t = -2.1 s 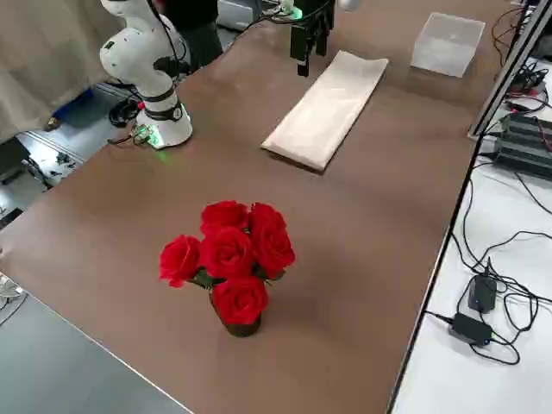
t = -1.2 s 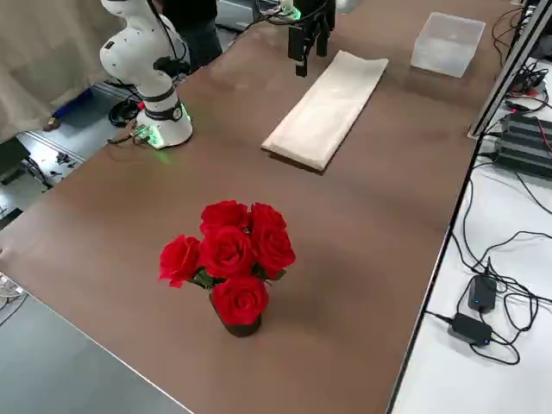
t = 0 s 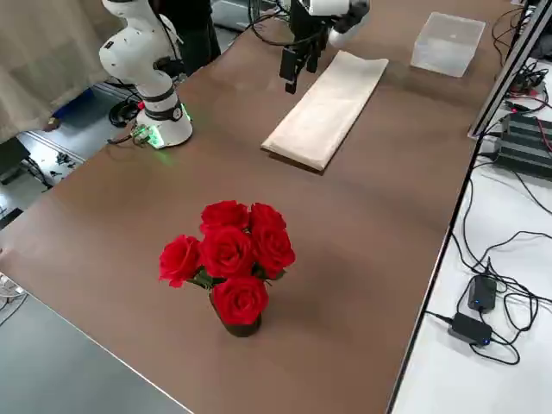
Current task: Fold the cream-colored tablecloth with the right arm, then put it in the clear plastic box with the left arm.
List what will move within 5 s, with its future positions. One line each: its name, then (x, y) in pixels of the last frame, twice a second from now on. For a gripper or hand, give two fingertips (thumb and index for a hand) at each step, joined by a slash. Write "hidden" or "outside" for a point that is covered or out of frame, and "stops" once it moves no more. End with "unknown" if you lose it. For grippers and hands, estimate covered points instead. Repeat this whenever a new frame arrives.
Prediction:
human hand: outside outside (179, 13)/(174, 19) (185, 12)/(178, 18) (191, 10)/(182, 16) (195, 11)/(185, 17) (194, 13)/(187, 19) (195, 13)/(189, 19) (196, 9)/(190, 14) (198, 6)/(191, 9) (199, 3)/(192, 6)
robot's right gripper: (291, 91)/(310, 73) (296, 122)/(314, 102) (294, 145)/(313, 124) (297, 156)/(316, 135) (292, 163)/(310, 143) (298, 169)/(316, 150) (288, 174)/(305, 157) (289, 163)/(306, 147) stops

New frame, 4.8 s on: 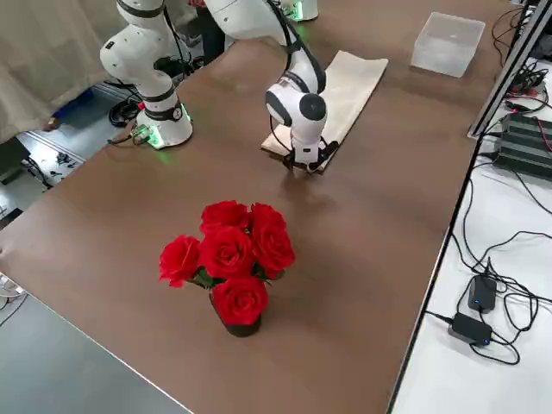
cream-colored tablecloth: (327, 110) (327, 110) (327, 110) (327, 110) (327, 110) (328, 110) (330, 106) (334, 101) (333, 98) (332, 96) (332, 91)
robot's right gripper: (291, 164)/(306, 149) (291, 163)/(304, 150) (293, 161)/(301, 153) (295, 159)/(300, 154) (298, 156)/(299, 155) (300, 155)/(300, 154) (306, 147)/(306, 146) (308, 131)/(308, 130) (310, 118)/(310, 118) (314, 99)/(315, 99) (317, 82)/(318, 82)

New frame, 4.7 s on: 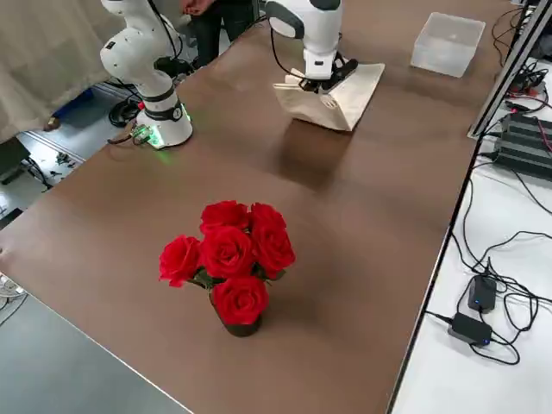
cream-colored tablecloth: (332, 95) (332, 89) (331, 82) (331, 76) (333, 78) (335, 75) (337, 73) (339, 74) (342, 74) (344, 75) (346, 78)
robot's right gripper: (315, 91)/(316, 91) (319, 76)/(320, 75) (323, 60)/(323, 59) (328, 41)/(328, 40) (333, 44)/(334, 44) (343, 39)/(344, 39) (349, 35)/(349, 35) (354, 38)/(355, 38) (358, 38)/(359, 38) stops

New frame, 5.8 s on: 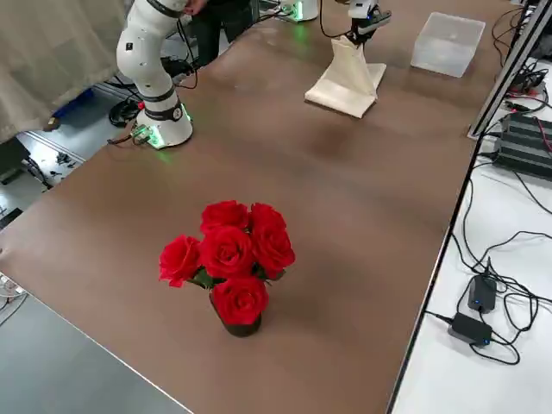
human hand: (193, 8)/(185, 13) (191, 8)/(184, 13) (189, 9)/(183, 14) outside outside (176, 8)/(172, 14) (173, 8)/(168, 14) (170, 8)/(164, 15) stops
robot's left gripper: outside outside outside outside outside outside (380, 25)/(385, 23) (384, 48)/(389, 46) (375, 63)/(379, 61) (372, 67)/(377, 65) (370, 72)/(374, 70)
robot's right gripper: (360, 50)/(361, 50) (358, 50)/(364, 46) (356, 47)/(371, 36) (358, 49)/(376, 41) (362, 56)/(382, 49) (365, 69)/(387, 62) (356, 96)/(377, 86) (338, 105)/(363, 92) (319, 113)/(344, 96) (298, 89)/(322, 70) (289, 71)/(312, 53)

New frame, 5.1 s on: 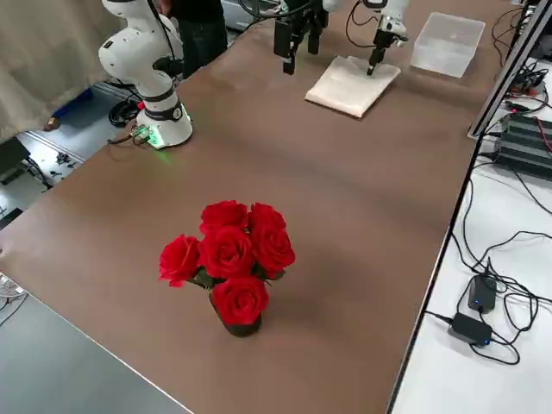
cream-colored tablecloth: (354, 85) (357, 79) (360, 73) (359, 67) (358, 61) (354, 59) (347, 64) (343, 69) (343, 74) (343, 78) (343, 81)
robot's left gripper: (370, 73)/(374, 72) (375, 71)/(376, 71) (383, 49)/(384, 49) (388, 27)/(389, 26) (374, 32)/(375, 31) (364, 44)/(365, 43) (349, 61)/(350, 61) (351, 72)/(352, 71) (350, 78)/(353, 75) (370, 70)/(376, 63) (383, 50)/(386, 43)

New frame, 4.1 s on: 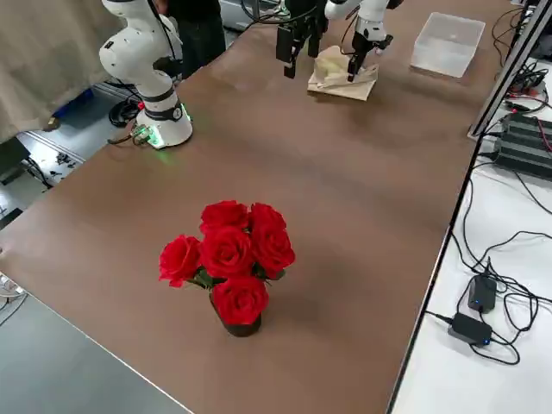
human hand: (166, 9)/(162, 15) (167, 9)/(163, 15) (167, 9)/(163, 15) (171, 10)/(166, 16) (175, 11)/(169, 18) (179, 13)/(172, 20) (179, 12)/(171, 19) (177, 11)/(169, 18) stops
robot's left gripper: (351, 79)/(354, 74) (375, 66)/(380, 59) (387, 48)/(389, 41) (391, 48)/(392, 43) (376, 58)/(379, 55) (372, 57)/(375, 58) (366, 59)/(369, 63) (361, 65)/(363, 69) (363, 68)/(364, 72) (364, 72)/(365, 76) (362, 78)/(362, 79)
robot's right gripper: (290, 76)/(312, 57) (290, 76)/(312, 57) (290, 76)/(312, 57) (292, 75)/(313, 56) (295, 74)/(315, 54) (296, 71)/(317, 51) (296, 71)/(317, 52) (297, 65)/(318, 45) (297, 54)/(318, 34) stops

